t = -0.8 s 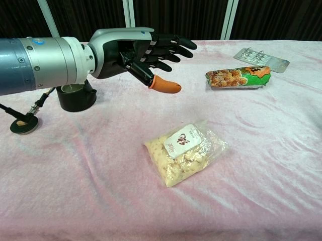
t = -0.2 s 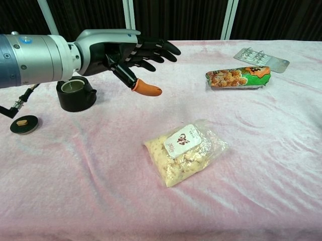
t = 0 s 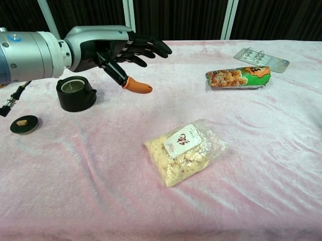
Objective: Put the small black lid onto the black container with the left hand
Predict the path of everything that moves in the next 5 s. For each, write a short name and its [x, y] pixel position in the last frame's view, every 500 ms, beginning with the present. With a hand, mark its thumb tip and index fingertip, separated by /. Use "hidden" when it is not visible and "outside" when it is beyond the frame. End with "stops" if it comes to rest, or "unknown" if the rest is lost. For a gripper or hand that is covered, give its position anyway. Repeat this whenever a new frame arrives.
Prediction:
small black lid with wooden knob: [24, 125] [24, 125] [24, 125] [24, 125] [24, 125] [24, 125] [25, 124] [26, 124] [23, 118] [26, 78] [52, 66]
left robot hand: [151, 89]/[171, 52] [109, 78]/[129, 47] outside [5, 120]/[15, 103] [15, 124]/[22, 112] [21, 127]/[25, 117] [23, 127]/[25, 119] [24, 125]/[25, 119] [20, 118]/[22, 112] [23, 78]/[26, 72] [49, 64]/[52, 59]

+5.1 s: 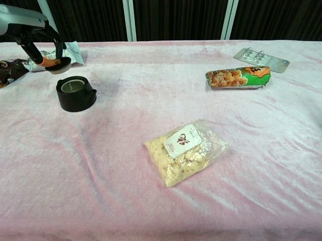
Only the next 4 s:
small black lid with wooden knob: [58, 65] [62, 78] [72, 79] [73, 83] [71, 84] stops
left robot hand: [56, 63]/[59, 58] [60, 76]/[63, 72] [70, 77]/[73, 72] [71, 82]/[74, 77] [69, 83]/[72, 79] [68, 85]/[71, 80] [69, 82]/[74, 71] [67, 68]/[80, 34] outside

